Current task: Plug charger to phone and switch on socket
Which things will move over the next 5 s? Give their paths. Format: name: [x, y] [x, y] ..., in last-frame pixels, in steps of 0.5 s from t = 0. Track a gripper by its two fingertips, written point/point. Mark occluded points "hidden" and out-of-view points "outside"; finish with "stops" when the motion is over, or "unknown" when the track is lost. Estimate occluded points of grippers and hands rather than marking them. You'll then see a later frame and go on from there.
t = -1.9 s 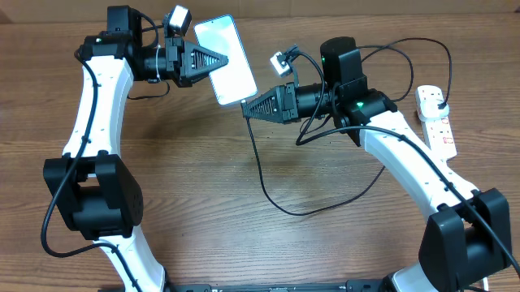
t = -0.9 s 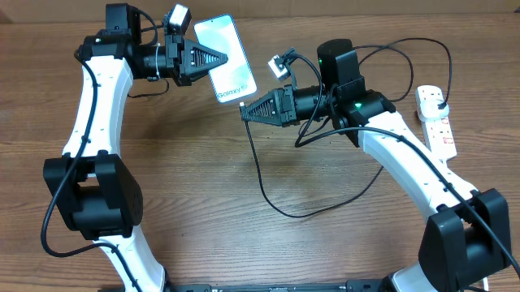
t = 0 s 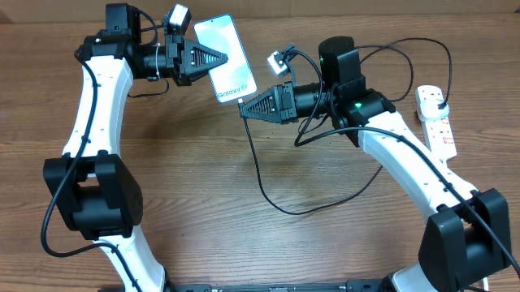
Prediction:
robot's left gripper: [226, 59]/[226, 58] [228, 59]/[228, 59] [228, 58]/[228, 58] [228, 58]/[228, 58] [228, 58]/[228, 58] [228, 58]/[228, 58] [230, 58]/[230, 58] [231, 57]/[231, 57] [233, 58]/[233, 58] [235, 58]/[235, 58] [238, 59]/[238, 59]
robot's right gripper: [244, 112]/[244, 112] [244, 112]/[244, 112] [243, 110]/[243, 110] [244, 112]/[244, 112] [244, 110]/[244, 110] [245, 110]/[245, 110] [245, 110]/[245, 110] [245, 110]/[245, 110] [245, 111]/[245, 111] [251, 107]/[251, 107] [249, 101]/[251, 104]

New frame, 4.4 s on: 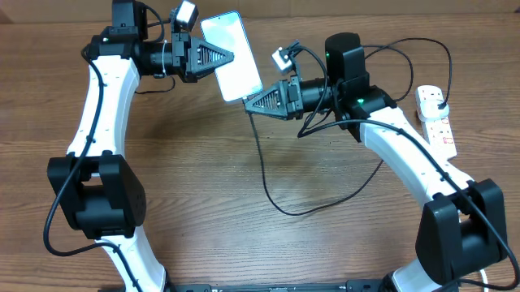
Galaxy smartphone: [232, 56] [234, 57] [232, 67] [252, 109] [256, 125] stops
black charger cable plug: [247, 105] [248, 105] [248, 109] [256, 147] [257, 158] stops
robot's left gripper: [233, 58]/[233, 58] [235, 59]/[235, 58] [234, 67]/[234, 67] [255, 114]/[255, 114] [253, 124]/[258, 122] [227, 124]/[257, 119] [188, 58]/[226, 57] [184, 55]/[223, 55] stops
robot's right gripper: [249, 107]/[249, 107] [250, 105]/[250, 106] [250, 108]/[263, 120] [292, 121]/[319, 137] [296, 123]/[324, 136] [312, 128]/[343, 141] [451, 87]/[485, 115] [479, 102]/[511, 129] [453, 124]/[484, 147] [450, 122]/[476, 148] [448, 120]/[474, 146]

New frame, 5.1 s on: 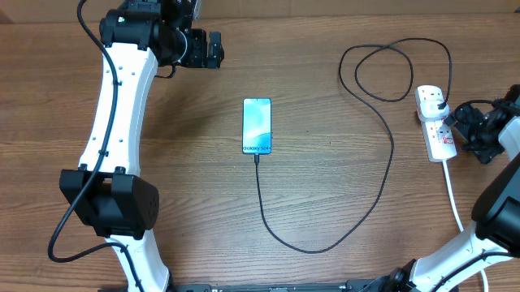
robot's right gripper: [448, 120]/[474, 146] [446, 121]/[472, 146] [448, 126]/[474, 153] [480, 121]/[512, 157] [406, 146]/[440, 169] [404, 154]/[438, 181] [402, 161]/[437, 184] [374, 155]/[413, 159] [371, 157]/[411, 154] [372, 157]/[415, 148] [379, 157]/[424, 150]

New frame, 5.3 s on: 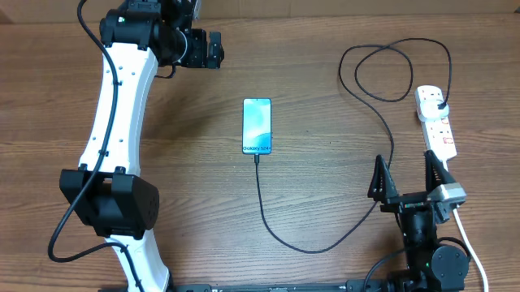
robot's left gripper: [184, 55]/[223, 55] [184, 55]/[223, 55] [184, 55]/[223, 55] [184, 55]/[223, 55] [184, 55]/[223, 55] [184, 55]/[223, 55] [184, 55]/[223, 55] [184, 55]/[223, 55] [183, 56]/[222, 56] [168, 85]/[211, 86] [156, 139]/[199, 141]
robot's right gripper: [381, 156]/[427, 151] [383, 156]/[430, 151] [368, 164]/[411, 161] stops

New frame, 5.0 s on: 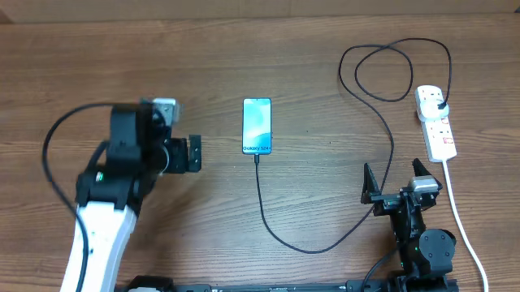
robot's left gripper: [156, 139]/[199, 141] [153, 161]/[195, 164] [154, 162]/[197, 169] [141, 168]/[185, 171] [126, 174]/[169, 169] stops

